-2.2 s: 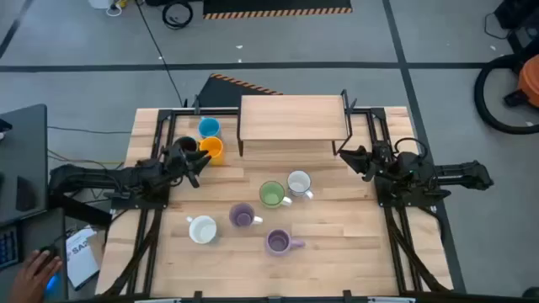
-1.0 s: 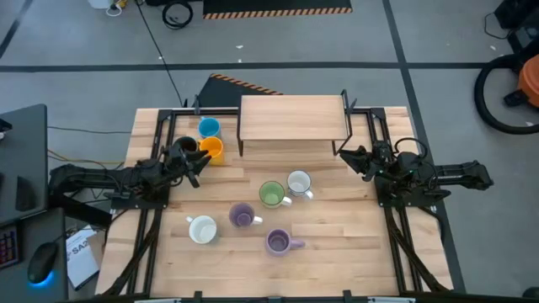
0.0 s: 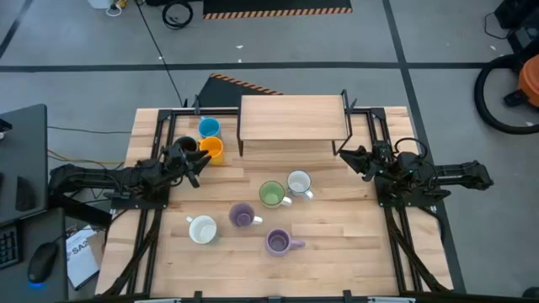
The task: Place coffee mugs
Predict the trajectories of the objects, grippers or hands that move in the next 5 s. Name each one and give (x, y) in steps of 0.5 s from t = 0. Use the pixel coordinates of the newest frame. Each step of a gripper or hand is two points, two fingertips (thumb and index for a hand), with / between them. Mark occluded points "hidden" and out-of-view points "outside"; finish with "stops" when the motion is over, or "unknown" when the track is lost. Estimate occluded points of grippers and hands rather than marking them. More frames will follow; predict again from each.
robot's left gripper: (209, 152)/(212, 156) (209, 152)/(211, 156) (206, 147)/(209, 151) (209, 151)/(211, 155) (210, 152)/(214, 156) (217, 149)/(223, 154) (217, 147)/(224, 154) (216, 150)/(222, 157) (216, 151)/(222, 157) (217, 152)/(222, 157) (220, 158)/(221, 160)
robot's right gripper: (339, 154)/(338, 151) (342, 149)/(341, 146) (342, 148)/(342, 143) (335, 150)/(336, 143) (319, 152)/(321, 144) (313, 161)/(315, 152) (306, 164)/(308, 155) (301, 172)/(302, 163) stops

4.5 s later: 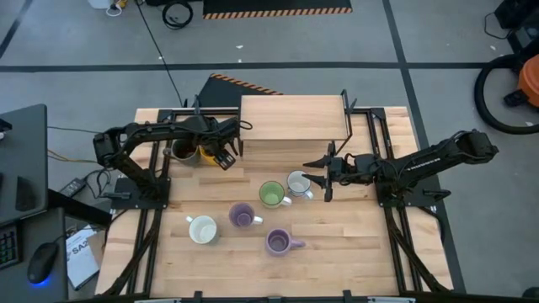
yellow mug: (211, 151) (211, 153) (213, 157) (221, 165) hidden (248, 154) (259, 129) (262, 95) (263, 91) (259, 98) (255, 105)
robot's left gripper: (217, 152)/(222, 157) (220, 158)/(221, 160) (220, 166)/(220, 167) (225, 179)/(225, 179) (226, 189)/(226, 190) (244, 169)/(243, 169) (253, 138)/(252, 139) (255, 108)/(255, 109) (256, 95)/(256, 96) (250, 110)/(250, 110) (252, 121)/(252, 121)

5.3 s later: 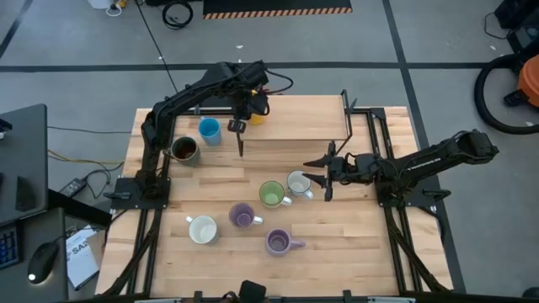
yellow mug: (254, 107) (255, 104) (256, 99) (256, 98) (254, 97) (254, 96) stops
hand on the left: outside (227, 301)/(232, 290) (230, 300)/(229, 283) (229, 300)/(227, 283) (228, 300)/(226, 284) (227, 300)/(224, 283) (225, 300)/(223, 281) (223, 300)/(222, 280) outside outside outside
robot's left gripper: (251, 117)/(251, 118) (254, 110)/(253, 114) (253, 101)/(252, 107) (253, 100)/(253, 105) (253, 100)/(253, 104) (252, 100)/(252, 103) (252, 99)/(252, 102) (252, 94)/(251, 101) (259, 110)/(259, 117) (268, 154)/(267, 161) (262, 175)/(262, 182)

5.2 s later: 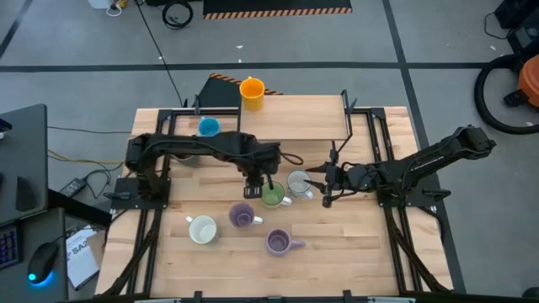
white mug with green interior: (273, 194) (273, 194) (273, 194) (271, 194) (268, 194) (265, 194) (262, 192) (261, 187) (261, 180) (260, 160) (256, 139)
robot's left gripper: (262, 176)/(262, 183) (258, 179)/(263, 185) (255, 182)/(263, 191) (255, 188)/(262, 196) (257, 189)/(261, 193) (259, 185)/(259, 186) (259, 182)/(259, 182) (259, 175)/(259, 175) (260, 167)/(260, 167) (260, 148)/(260, 148) (253, 122)/(253, 122)

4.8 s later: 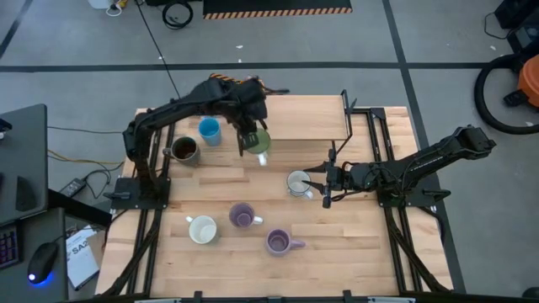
white mug with green interior: (258, 144) (253, 131) (252, 127) (250, 125) (249, 122) (249, 121) (253, 118) stops
robot's left gripper: (256, 131)/(256, 131) (249, 118)/(249, 118) (250, 114)/(250, 114) (249, 110)/(249, 110) (249, 108)/(249, 108) (249, 107)/(249, 108) (251, 102)/(251, 105) (267, 107)/(267, 111) (280, 125)/(281, 129) (271, 130)/(272, 134) (264, 135)/(265, 139)

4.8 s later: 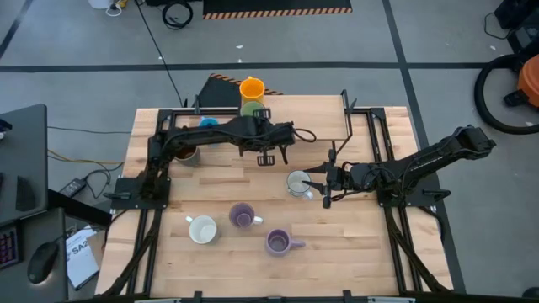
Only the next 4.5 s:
white mug with dark rim: (300, 184) (300, 184) (300, 184) (300, 184) (300, 184) (300, 184) (299, 185) (293, 185) (284, 184) (284, 184)
robot's left gripper: (269, 134)/(269, 137) (261, 135)/(262, 139) (260, 135)/(261, 138) (279, 152)/(279, 156) (279, 167)/(279, 171) (277, 173)/(277, 177) (276, 177)/(276, 181) (268, 174)/(268, 177) (258, 172)/(258, 176) (255, 172)/(255, 176)
robot's right gripper: (302, 181)/(303, 171) (301, 181)/(303, 171) (302, 182)/(303, 172) (303, 183)/(304, 173) (303, 183)/(305, 173) (311, 184)/(313, 174) (317, 191)/(320, 184) (300, 197)/(303, 189) (296, 197)/(298, 188) (290, 194)/(290, 184)

